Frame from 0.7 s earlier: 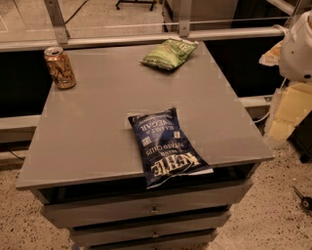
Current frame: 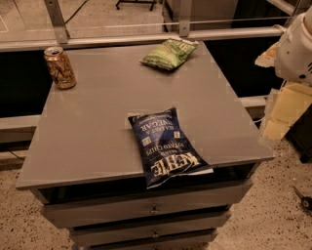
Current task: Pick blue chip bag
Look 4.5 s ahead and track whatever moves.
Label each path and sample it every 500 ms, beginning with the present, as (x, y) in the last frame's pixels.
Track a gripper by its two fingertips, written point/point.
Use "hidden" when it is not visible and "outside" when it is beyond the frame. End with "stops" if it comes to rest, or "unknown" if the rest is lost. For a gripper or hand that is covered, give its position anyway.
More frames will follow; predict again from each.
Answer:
blue chip bag: (165, 147) (165, 147) (165, 147) (165, 147) (165, 147) (160, 144) (156, 137) (153, 125) (157, 107) (162, 95)
robot gripper: (266, 144)/(256, 62) (216, 146)/(219, 76) (175, 149)/(188, 86) (148, 154)/(167, 94) (140, 161)/(161, 104) (138, 149)/(151, 116) (137, 134)/(146, 115) (136, 116)/(144, 103) (143, 96)/(151, 83) (150, 83)/(159, 70)

